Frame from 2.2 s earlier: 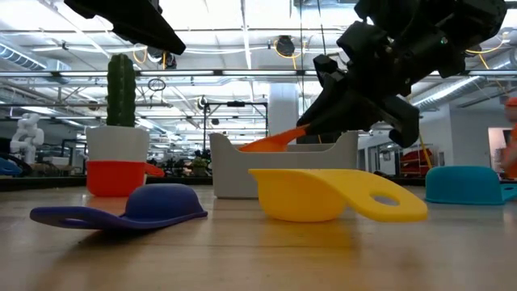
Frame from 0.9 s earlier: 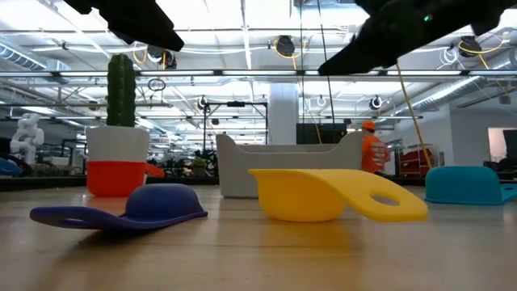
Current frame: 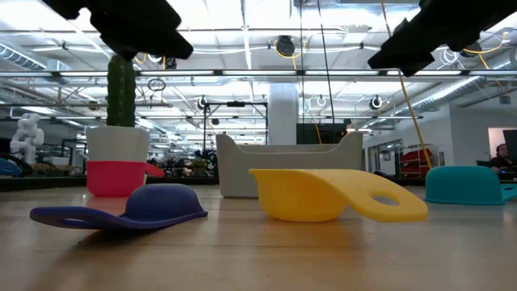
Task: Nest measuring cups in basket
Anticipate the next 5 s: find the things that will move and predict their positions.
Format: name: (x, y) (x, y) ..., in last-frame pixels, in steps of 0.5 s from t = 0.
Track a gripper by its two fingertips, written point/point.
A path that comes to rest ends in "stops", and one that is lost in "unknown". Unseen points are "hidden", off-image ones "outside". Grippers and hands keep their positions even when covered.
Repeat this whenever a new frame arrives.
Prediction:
blue measuring cup: (6, 167) (6, 167) (6, 167) (6, 167) (6, 167) (6, 167) (6, 167) (6, 167) (6, 180) hidden hidden
robot's left gripper: (190, 50)/(176, 24) (208, 23)/outside (235, 37)/outside (262, 57)/(262, 30) (238, 82)/(230, 71) (85, 106)/(71, 104) outside outside outside (26, 170)/(33, 172) outside
robot's right gripper: (384, 51)/(373, 62) (423, 76)/(407, 87) (463, 145)/(453, 144) (473, 157)/(470, 150) (511, 169)/(503, 162) (515, 172)/(506, 167) (512, 171)/(501, 165) (515, 172)/(503, 166) outside/(504, 167) outside/(504, 168) (511, 170)/(498, 166)

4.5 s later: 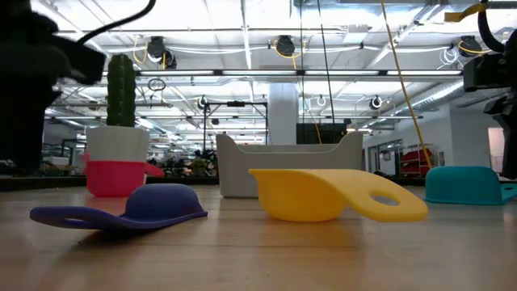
blue measuring cup: hidden hidden hidden hidden hidden (23, 136) (139, 30) (206, 1) hidden hidden hidden
robot's left gripper: (29, 166)/(34, 169) outside outside outside outside outside outside outside outside outside outside
robot's right gripper: outside/(504, 167) (508, 169)/(495, 165) (490, 162)/(477, 158) (473, 145)/(458, 144) (453, 98)/(433, 103) (418, 72)/(405, 78) outside/(338, 4) outside outside outside outside

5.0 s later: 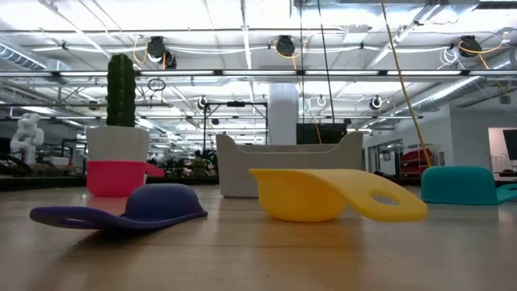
blue measuring cup: hidden hidden (335, 3) (335, 25) (336, 29) (335, 21) (336, 15) (336, 7) (331, 4) (327, 2) (326, 2)
robot's left gripper: outside outside outside outside (258, 23)/outside (269, 18)/outside (272, 3)/outside outside outside outside outside
robot's right gripper: outside outside outside (422, 27)/(422, 27) (425, 31)/(425, 31) (423, 21)/(423, 21) outside outside outside outside outside

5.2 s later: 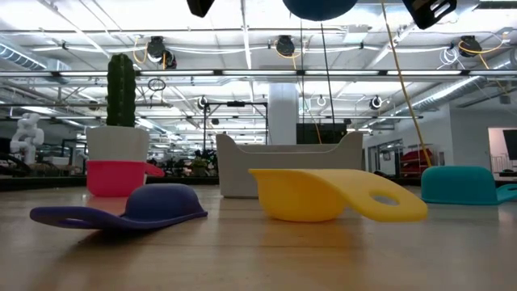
blue measuring cup: (326, 2) (326, 2) (325, 3) hidden (322, 0) (325, 1) (333, 4) (340, 9) (348, 13) (360, 33) (339, 57)
robot's left gripper: outside outside outside outside outside outside outside (306, 5)/(306, 4) (308, 5)/(308, 5) (302, 32)/(307, 7) (280, 2)/outside
robot's right gripper: outside outside outside/(404, 1) (412, 11)/outside (400, 15)/outside (414, 9)/outside (423, 6)/outside (417, 1)/outside outside (417, 10)/(417, 10) (379, 17)/(379, 17)

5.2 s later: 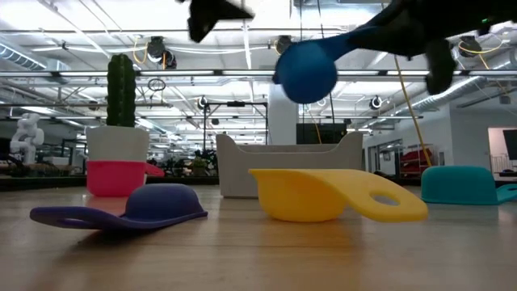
blue measuring cup: (314, 66) (296, 98) (285, 121) (286, 131) (286, 140) (286, 144) (284, 145) hidden hidden hidden hidden
robot's left gripper: (252, 19)/outside (246, 11)/outside (244, 32)/(250, 16) (244, 33)/(250, 17) (245, 31)/(251, 14) (245, 32)/(250, 16) (245, 32)/(250, 16) (245, 32)/(250, 16) (244, 34)/(249, 18) (242, 28)/(248, 10) (243, 29)/(247, 12)
robot's right gripper: (348, 37)/(348, 37) (319, 83)/(319, 83) (309, 95)/(309, 95) (309, 112)/(309, 112) (314, 126)/(312, 118) (316, 129)/(312, 114) (311, 123)/(308, 108) (309, 119)/(305, 101) (318, 75)/(320, 82) (309, 126)/(316, 132) (304, 140)/(314, 144)

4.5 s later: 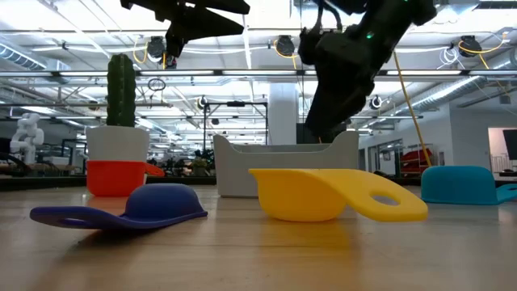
robot's left gripper: (242, 28)/(248, 10) (243, 29)/(247, 12) (243, 38)/(248, 25) (245, 38)/(249, 26) (248, 30)/(253, 16) (249, 27)/(253, 13) (250, 26)/(253, 11) (250, 24)/(254, 10) (250, 23)/(254, 8) (252, 19)/(255, 3) (252, 18)/(255, 3)
robot's right gripper: (309, 126)/(316, 132) (304, 140)/(314, 144) (303, 157)/(315, 158) (306, 158)/(313, 157) (308, 159)/(313, 159) (309, 159)/(314, 159) (308, 158)/(312, 157) (301, 157)/(307, 155) (305, 162)/(308, 161) (307, 163)/(310, 162) (319, 156)/(322, 156)

